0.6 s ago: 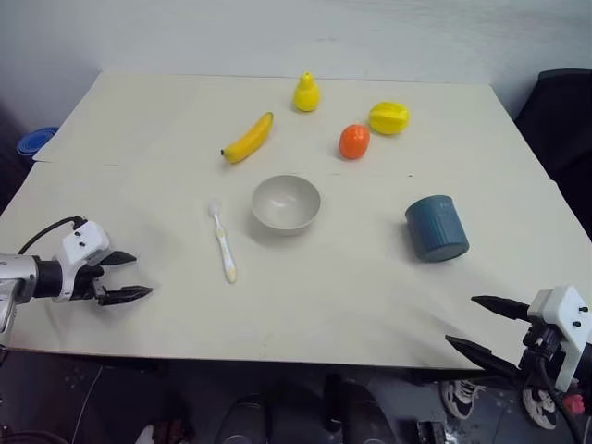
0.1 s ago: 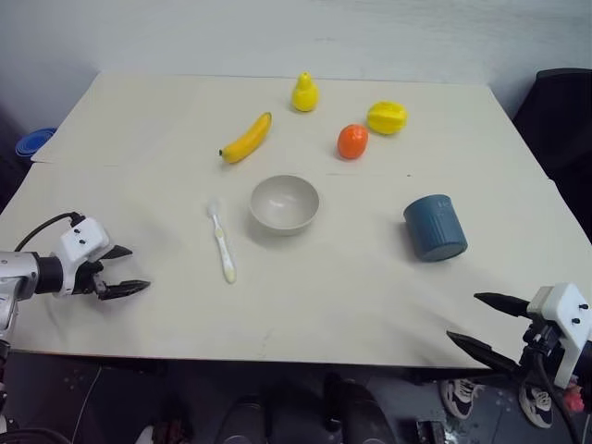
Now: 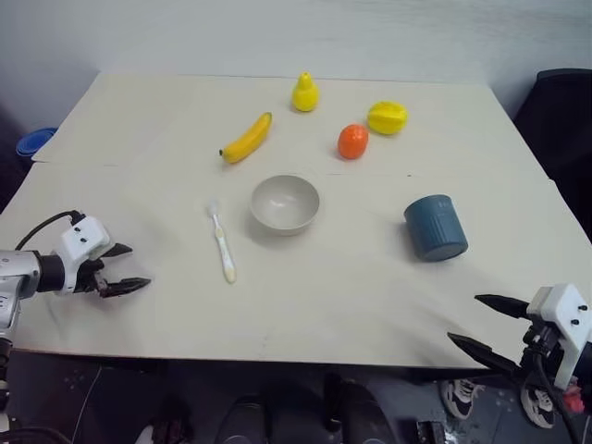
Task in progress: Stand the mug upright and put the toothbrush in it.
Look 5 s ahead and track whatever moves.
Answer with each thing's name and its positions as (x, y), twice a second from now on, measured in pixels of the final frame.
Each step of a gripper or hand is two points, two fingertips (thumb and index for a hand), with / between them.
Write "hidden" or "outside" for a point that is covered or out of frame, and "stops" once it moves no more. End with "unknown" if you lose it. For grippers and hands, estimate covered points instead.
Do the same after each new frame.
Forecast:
beige bowl: (285, 204) (278, 203) (271, 201) (269, 199) (299, 184) (408, 159) (550, 242) (554, 280) (554, 283) (549, 281) (546, 279)
blue mug: (436, 228) (432, 223) (429, 219) (425, 216) (424, 216) (436, 223) (433, 222) (434, 222) (435, 223) (424, 221) (413, 213)
white and yellow toothbrush: (222, 242) (216, 244) (209, 246) (205, 247) (207, 244) (219, 240) (220, 240) (221, 240) (222, 240) (217, 241) (214, 242)
left gripper: (133, 250)/(152, 280) (145, 232)/(159, 266) (156, 214)/(166, 253) (166, 208)/(173, 249) (193, 204)/(198, 245) (277, 183)/(276, 228) (343, 194)/(334, 245) (344, 191)/(336, 242) (340, 186)/(334, 237) (332, 181)/(331, 230) (323, 179)/(323, 227)
right gripper: (475, 296)/(447, 333) (401, 263)/(382, 296) (328, 230)/(317, 260) (284, 212)/(277, 237) (296, 209)/(290, 219) (401, 187)/(390, 196) (531, 259)/(517, 267) (536, 265)/(512, 273) (534, 198)/(502, 206) (449, 222)/(449, 229) (431, 213)/(432, 220)
human hand: outside outside outside (547, 355)/(552, 365) (539, 352)/(546, 362) outside (550, 371)/(556, 380) (551, 370)/(556, 380) (554, 373)/(561, 382) (550, 368)/(557, 377) outside

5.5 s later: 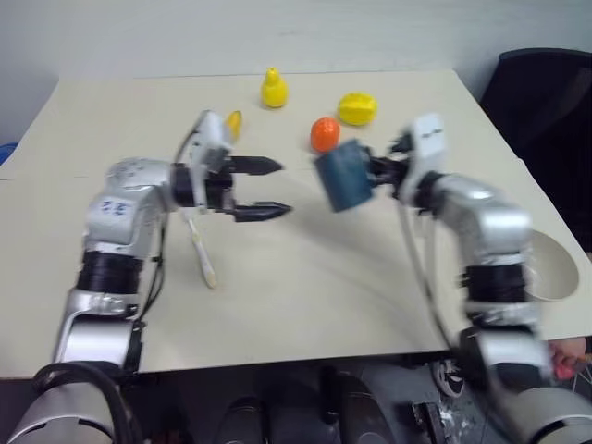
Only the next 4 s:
beige bowl: (536, 265) (547, 272) (541, 268) (546, 272) hidden hidden hidden (562, 291) (562, 291)
blue mug: (345, 175) (317, 198) (316, 228) (321, 228) (333, 233) (336, 234) (337, 234) (341, 235) (341, 235)
white and yellow toothbrush: (199, 247) (212, 242) (206, 244) (211, 244) (225, 241) (228, 241) (226, 237) (340, 113) (367, 175)
left gripper: (284, 166)/(293, 208) (227, 165)/(244, 198) (246, 174)/(259, 209) (191, 213)/(220, 228) (229, 223)/(249, 230) (229, 228)/(233, 232) (230, 224)/(234, 228) (346, 105)/(349, 108) (367, 174)/(373, 182)
right gripper: (364, 161)/(365, 171) (353, 180)/(345, 187) (363, 213)/(338, 232) (407, 256)/(378, 286) (423, 212)/(397, 269) (413, 210)/(380, 265) (420, 224)/(388, 277) (451, 229)/(411, 273) (470, 226)/(423, 265)
human hand: (546, 346)/(553, 361) (545, 357)/(551, 367) (542, 353)/(548, 364) outside (556, 378)/(564, 388) (560, 381)/(567, 390) (559, 382)/(565, 391) outside (553, 379)/(561, 388)

